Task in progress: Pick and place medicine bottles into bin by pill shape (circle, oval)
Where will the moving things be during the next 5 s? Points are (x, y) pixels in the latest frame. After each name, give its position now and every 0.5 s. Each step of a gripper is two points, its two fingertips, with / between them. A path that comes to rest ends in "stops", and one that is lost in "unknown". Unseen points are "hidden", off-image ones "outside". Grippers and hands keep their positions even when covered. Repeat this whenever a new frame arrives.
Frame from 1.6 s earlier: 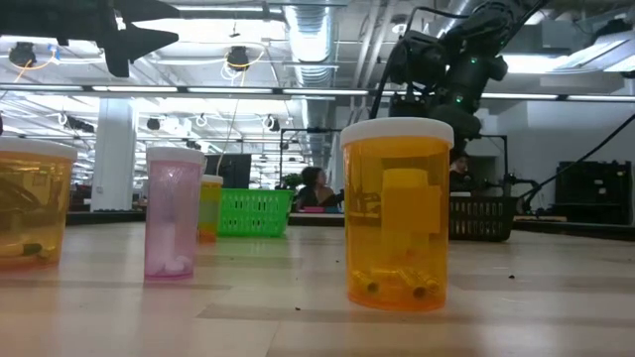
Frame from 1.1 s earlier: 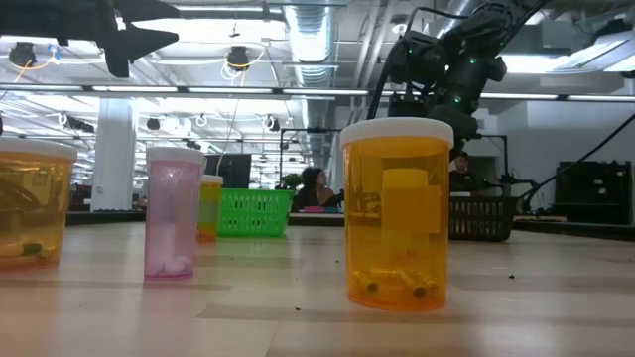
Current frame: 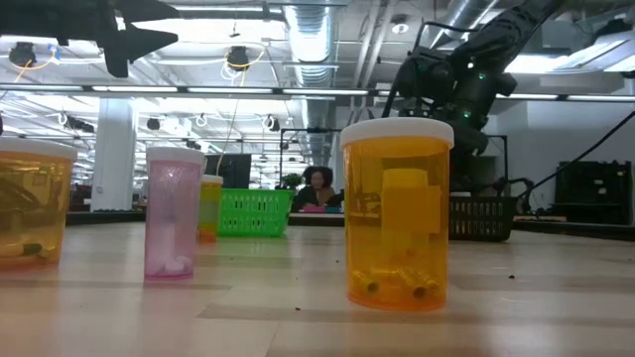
right gripper: (429, 196)/(413, 196) (410, 164)/(399, 165) (392, 131)/(384, 134) (360, 102)/(355, 108) (275, 84)/(266, 104) (201, 73)/(190, 103) (175, 89)/(164, 117) (159, 99)/(149, 125) (161, 103)/(151, 127) (166, 108)/(158, 133) (159, 96)/(149, 125)

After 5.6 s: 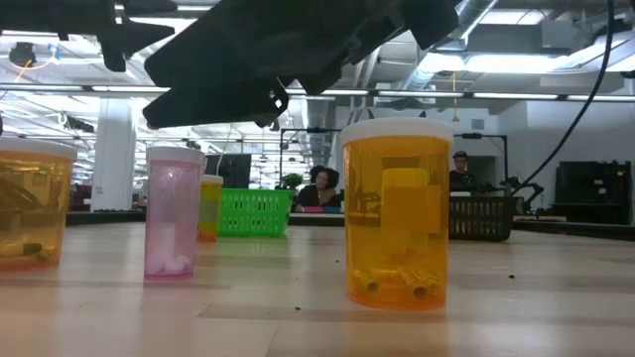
pink pill bottle: (172, 212) (184, 212) (184, 212) (255, 86) (433, 71) (465, 161) (469, 175) (473, 188) (474, 196) (475, 204) (475, 212)
right gripper: (147, 67)/(145, 115) (142, 127)/(140, 167) (149, 151)/(146, 177) (239, 35)/(225, 58) (422, 45)/(410, 56) (456, 141)/(453, 144) (459, 160)/(453, 164) (461, 179)/(452, 183) (463, 186)/(453, 188) (465, 193)/(454, 193) (466, 199)/(454, 198)

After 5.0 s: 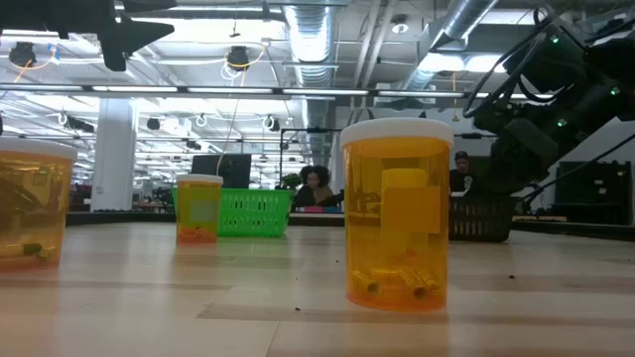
clear pill bottle: (405, 211) (405, 211) (405, 211) (405, 211) (405, 211) (406, 211) (407, 211) (414, 216) (426, 223) (439, 230) (437, 230)
right gripper: (466, 199)/(454, 198) (464, 186)/(449, 185) (451, 159)/(439, 163) (417, 136)/(400, 145) (402, 135)/(383, 146) (399, 148)/(380, 160) (395, 161)/(376, 174) (407, 168)/(382, 178) (429, 170)/(395, 175) (451, 173)/(407, 172) (437, 144)/(407, 145)

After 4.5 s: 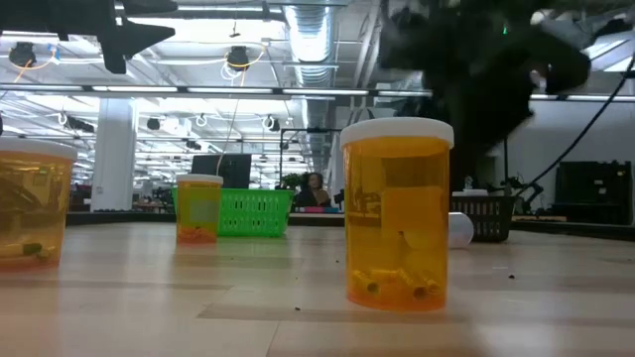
clear pill bottle: (439, 230) (437, 230) (434, 230) (426, 230) (416, 229) (394, 229) (331, 231) (250, 233) (256, 233) (262, 233) (267, 233)
left gripper: (178, 7)/(176, 32) (178, 7)/(176, 32) (178, 8)/(176, 33) (179, 12)/(176, 36) (180, 16)/(177, 39) (180, 17)/(177, 40) (180, 17)/(177, 40) (180, 18)/(177, 42) (180, 22)/(178, 47) (181, 26)/(179, 52) (182, 29)/(180, 55)
right gripper: (451, 173)/(407, 172) (437, 144)/(407, 145) (452, 148)/(421, 148) (470, 194)/(426, 194) (442, 220)/(396, 222) (429, 230)/(389, 228) (415, 212)/(394, 211) (406, 125)/(388, 125) (405, 86)/(384, 84) (405, 47)/(380, 43) outside

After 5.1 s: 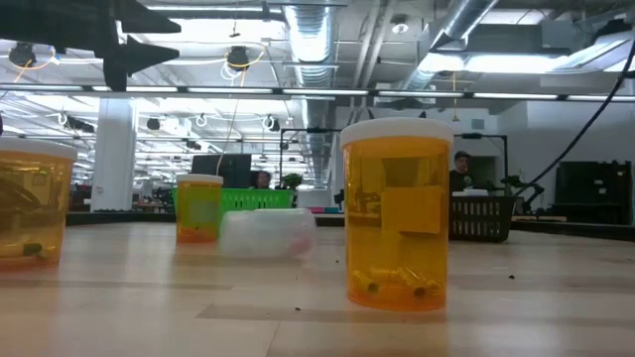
clear pill bottle: (268, 233) (255, 233) (253, 234) (266, 233) (268, 233) (253, 233) (263, 234) (259, 234) (255, 233) (254, 233) (249, 233)
orange pill bottle: (397, 213) (397, 213) (397, 213) (397, 213) (397, 213) (397, 213) (397, 213) (397, 213) (385, 206) (350, 150) (307, 102)
left gripper: (182, 29)/(180, 55) (182, 29)/(180, 52) (182, 29)/(180, 52) (182, 34)/(180, 56) (182, 36)/(180, 57) (182, 37)/(180, 58) (182, 40)/(180, 61) (182, 41)/(180, 61) (182, 41)/(180, 61) (182, 42)/(180, 61) (182, 46)/(178, 63)
right gripper: outside outside (479, 5)/(487, 38) (354, 17)/(358, 57) (375, 4)/(357, 51) (354, 13)/(333, 92) (372, 105)/(356, 151) (399, 129)/(380, 160) (383, 150)/(365, 180) (340, 111)/(337, 134) (298, 79)/(305, 93)

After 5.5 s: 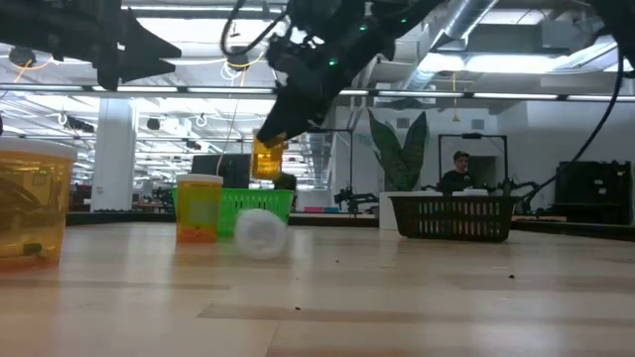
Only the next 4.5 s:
clear pill bottle: (260, 234) (251, 233) (264, 232) (250, 231) (244, 231) (254, 232) (258, 230) (255, 230) (261, 230) (266, 230)
orange pill bottle: (268, 155) (263, 187) (263, 188) (265, 189) (264, 189) (267, 200) (279, 209) (286, 208) stops
green plastic basket: (234, 212) (234, 212) (234, 212) (234, 212) (234, 212) (236, 212) (242, 209) (253, 212) stops
right gripper: (259, 138)/(267, 145) (253, 173)/(261, 178) (253, 174)/(261, 178) (255, 176)/(263, 179) (254, 175)/(263, 179) (256, 184)/(264, 189) (259, 194)/(270, 198) (251, 194)/(271, 196) (225, 121)/(234, 141) (187, 136)/(193, 147)

